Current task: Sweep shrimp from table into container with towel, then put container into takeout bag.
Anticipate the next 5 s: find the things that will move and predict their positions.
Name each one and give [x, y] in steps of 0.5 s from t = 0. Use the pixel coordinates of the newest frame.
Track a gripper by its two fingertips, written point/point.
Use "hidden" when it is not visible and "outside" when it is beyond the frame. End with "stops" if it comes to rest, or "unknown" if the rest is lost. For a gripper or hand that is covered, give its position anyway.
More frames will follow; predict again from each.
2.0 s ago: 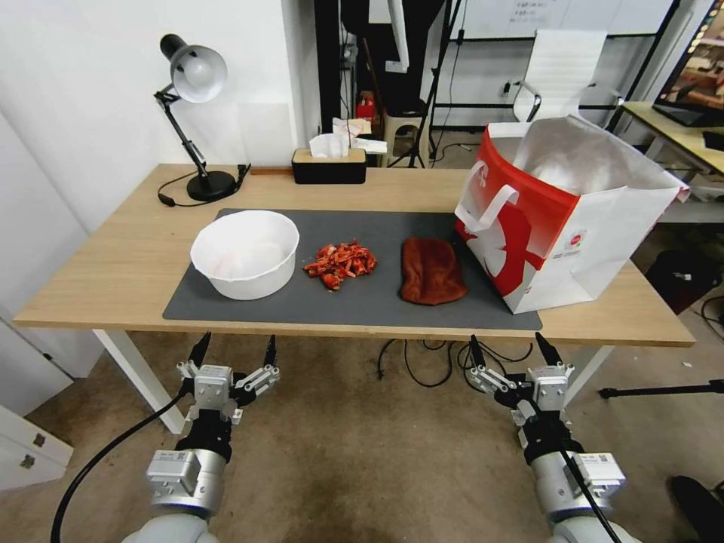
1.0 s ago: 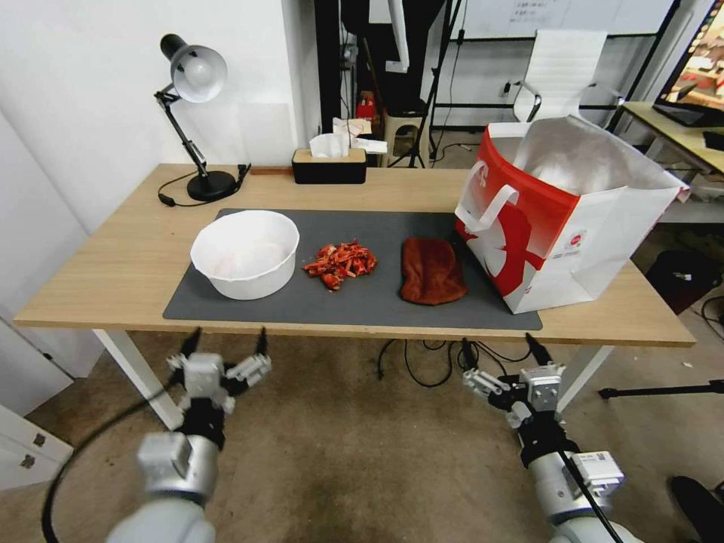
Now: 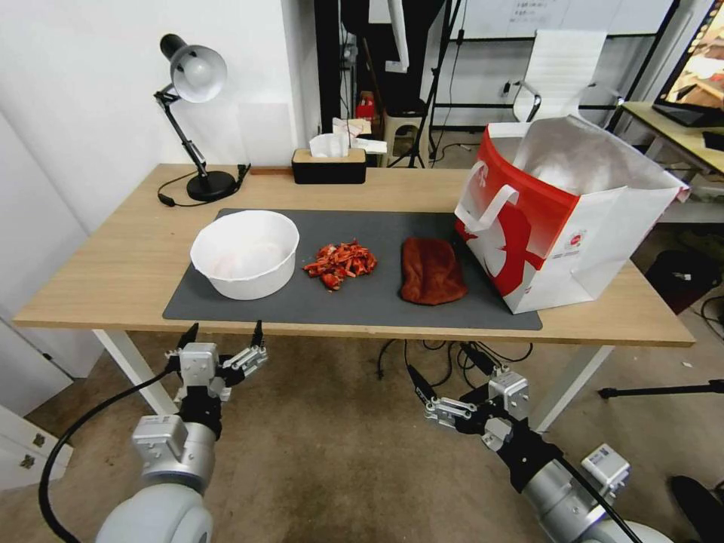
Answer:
white plastic bowl: [246, 253] [246, 253] [246, 253] [246, 253] [246, 253] [246, 253] [246, 253] [246, 253] [246, 253] [246, 250] [258, 243]
robot's left gripper: [198, 327]/[258, 324] [156, 282]/[218, 283] [171, 189]/[215, 227] [189, 243]/[193, 300] [197, 246]/[192, 303] [213, 240]/[214, 296] [245, 238]/[242, 291] [247, 245]/[236, 293] [248, 256]/[234, 297] [254, 273]/[247, 288] [245, 287]/[245, 287]
robot's right gripper: [463, 346]/[411, 368] [464, 347]/[413, 369] [464, 351]/[415, 371] [457, 357]/[409, 376] [450, 366]/[401, 385] [448, 370]/[399, 390] [455, 370]/[405, 390] [459, 369]/[409, 389] [460, 370]/[411, 388] stops

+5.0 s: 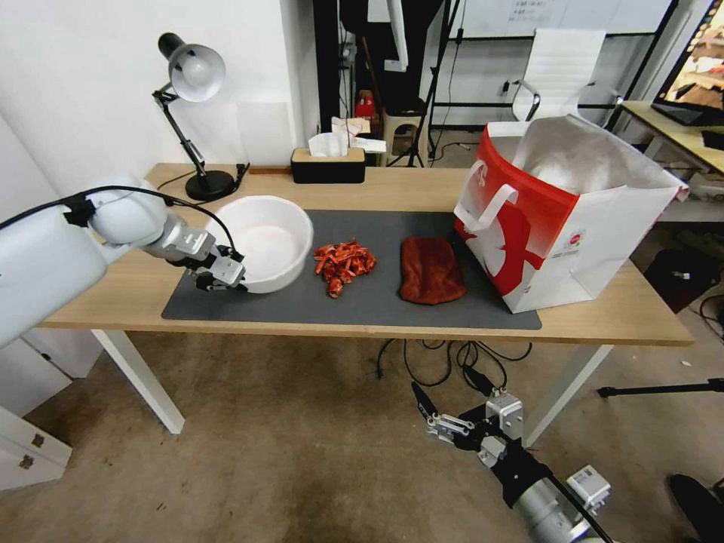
white plastic bowl: [258, 243] [248, 243] [238, 243] [261, 307] [262, 414] [255, 408] [288, 393] [293, 380] stops
robot's left gripper: [245, 287]/[245, 287] [239, 290]/[238, 290] [228, 298]/[228, 299] [235, 359]/[235, 359] [221, 464]/[221, 464] [212, 457]/[212, 457] [258, 441]/[258, 441] [266, 423]/[266, 423] [264, 422]/[264, 422] stops
robot's right gripper: [465, 367]/[416, 384] [463, 369]/[414, 387] [459, 370]/[410, 388] [461, 370]/[411, 388] [460, 370]/[410, 389] [456, 334]/[405, 357] [457, 291]/[412, 307] [455, 257]/[411, 269] [458, 265]/[414, 272] [450, 263]/[407, 269] [446, 263]/[404, 268]

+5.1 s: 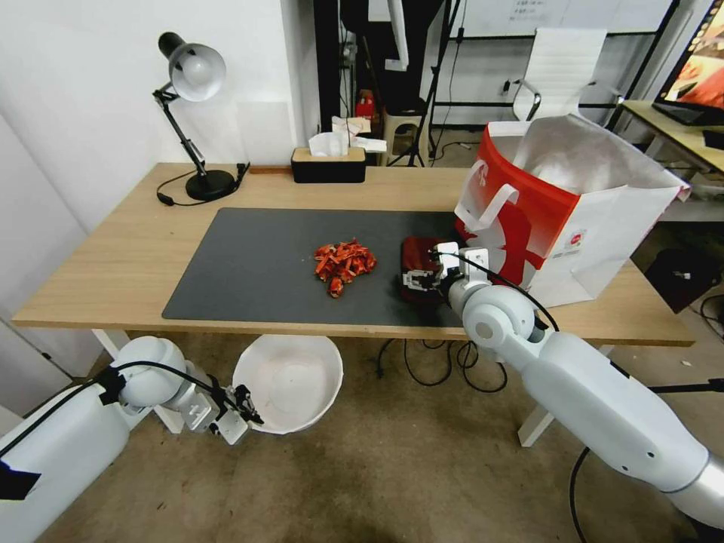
white plastic bowl: [287, 379] [285, 378] [285, 378] [286, 379] [288, 379] [291, 378] [293, 377] [300, 373] [320, 357] stops
brown towel: [431, 271] [431, 271] [431, 271] [431, 271] [432, 270] [426, 251] [419, 232] [413, 216] [407, 217] [401, 228] [391, 244]
robot's left gripper: [260, 422]/[260, 422] [257, 421]/[257, 421] [256, 421]/[256, 421] [259, 422]/[258, 422] [261, 422]/[261, 422] [259, 421]/[259, 421] [259, 422]/[259, 422] [272, 417]/[272, 417] [297, 396]/[296, 396] stops
robot's right gripper: [447, 263]/[404, 268] [453, 265]/[410, 269] [451, 270]/[409, 273] [444, 275]/[414, 277] [429, 278]/[423, 278] [434, 264]/[431, 264] [434, 227]/[431, 228] [411, 224]/[408, 224] [409, 222]/[406, 223] [404, 233]/[401, 234] [392, 250]/[389, 251]

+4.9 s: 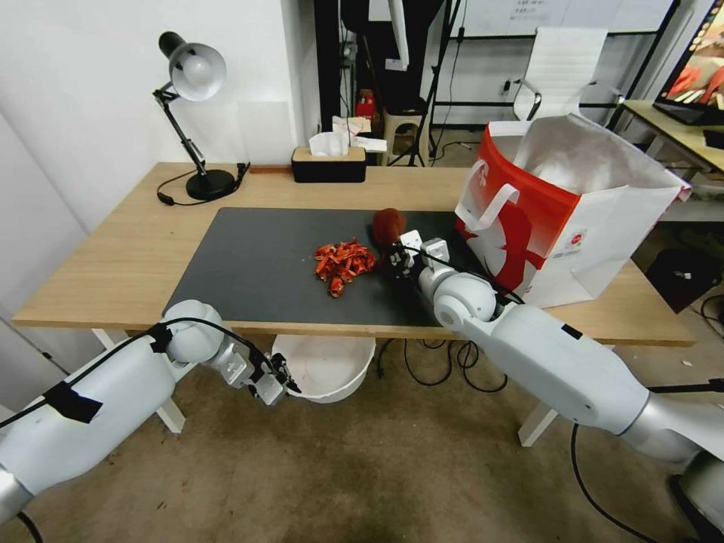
white plastic bowl: [322, 353] [321, 354] [320, 355] [318, 356] [314, 357] [311, 353] [309, 346] [309, 345] [305, 347] [312, 354] [324, 351]
brown towel: [391, 242] [389, 250] [386, 252] [381, 251] [375, 250] [363, 256] [359, 274] [356, 283] [354, 290] [351, 295] [348, 299]
pile of red shrimp: [343, 265] [343, 265] [343, 265] [342, 265] [340, 266] [333, 268] [327, 273] [324, 276] [324, 277] stops
robot's left gripper: [298, 391]/[298, 391] [295, 392]/[295, 392] [295, 392]/[295, 392] [292, 399]/[292, 399] [289, 400]/[289, 400] [284, 392]/[284, 392] [286, 385]/[286, 385] [288, 384]/[287, 384] [283, 389]/[283, 389] [291, 397]/[291, 397] [300, 390]/[300, 391]
robot's right gripper: [393, 248]/[391, 249] [392, 258]/[389, 259] [387, 258]/[384, 260] [388, 253]/[386, 254] [387, 249]/[385, 250] [369, 267]/[366, 268] [362, 286]/[360, 288] [362, 298]/[360, 299] [359, 303]/[356, 305] [357, 305]/[354, 307] [354, 308]/[351, 310]

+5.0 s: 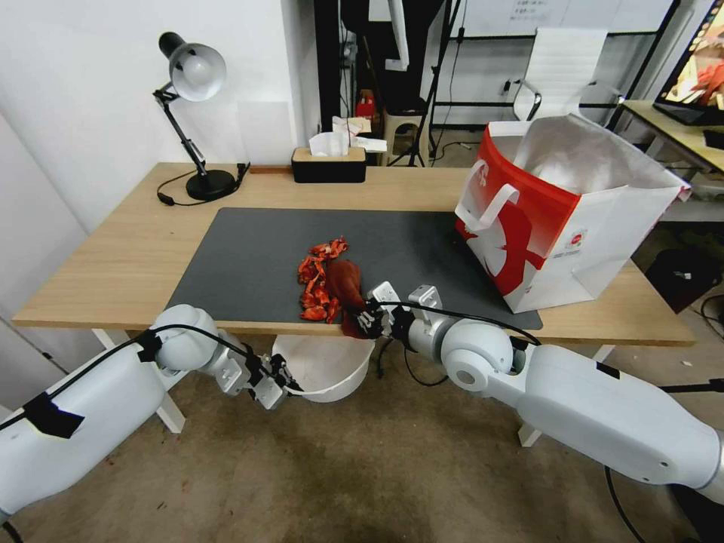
white plastic bowl: [324, 351] [321, 343] [318, 340] [316, 339] [316, 339] [313, 339] [314, 339] [314, 339] [314, 340] [313, 341] [308, 345]
brown towel: [348, 299] [348, 306] [345, 314] [342, 322] [340, 326] [340, 336] [338, 342] [335, 348] [335, 335] [340, 294] [352, 232]
robot's left gripper: [300, 390]/[300, 391] [303, 379]/[302, 379] [300, 376]/[299, 377] [296, 376]/[296, 376] [296, 375]/[296, 375] [296, 374]/[295, 374] [296, 374]/[296, 374] [296, 374]/[296, 374] [298, 374]/[298, 374] [296, 377]/[296, 377] [291, 382]/[290, 383]
robot's right gripper: [354, 308]/[351, 310] [354, 313]/[351, 315] [354, 320]/[351, 322] [351, 329]/[349, 331] [349, 333]/[346, 335] [350, 344]/[347, 346] [348, 353]/[345, 356] [343, 356]/[341, 358] [343, 356]/[340, 358] [346, 311]/[343, 313] [360, 234]/[357, 236]

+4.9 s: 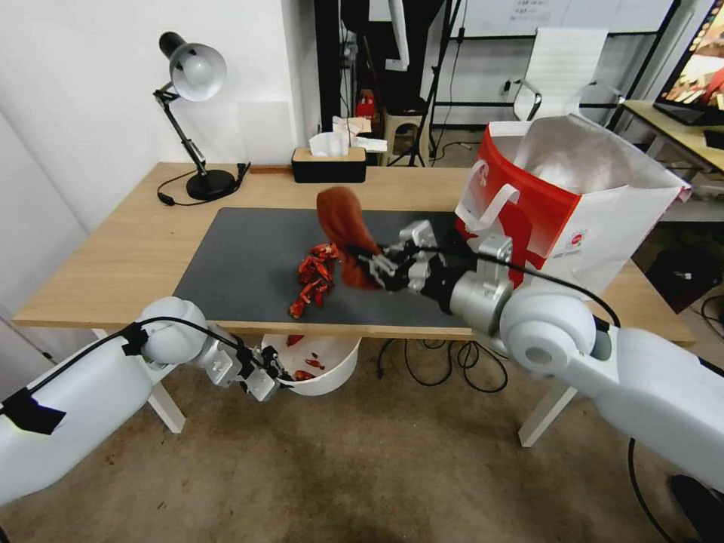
white plastic bowl: [310, 345] [302, 345] [293, 348] [287, 348] [284, 345] [275, 343] [273, 349] [280, 361] stops
brown towel: [350, 238] [364, 210] [355, 211] [366, 222] [361, 239] [352, 252] [351, 259] [346, 267] [342, 285] [336, 309] [323, 343]
pile of red shrimp: [316, 279] [316, 279] [316, 279] [316, 279] [316, 279] [315, 280] [314, 281] [311, 284] [306, 288] [300, 298] [294, 318]
robot's left gripper: [293, 383]/[292, 383] [283, 383]/[283, 383] [274, 387]/[274, 388] [269, 386]/[269, 386] [268, 383]/[268, 383] [258, 376]/[257, 376] [257, 380]/[257, 381] [254, 399]/[254, 399] [256, 400]/[255, 400] [251, 395]/[251, 396] [251, 392]/[250, 392]
robot's right gripper: [356, 247]/[353, 248] [368, 218]/[365, 220] [353, 221]/[350, 222] [373, 220]/[371, 222] [368, 249]/[366, 251] [359, 261]/[357, 263] [357, 265]/[355, 267] [351, 271]/[349, 273] [350, 286]/[348, 289] [343, 313]/[342, 315] [333, 348]/[331, 352]

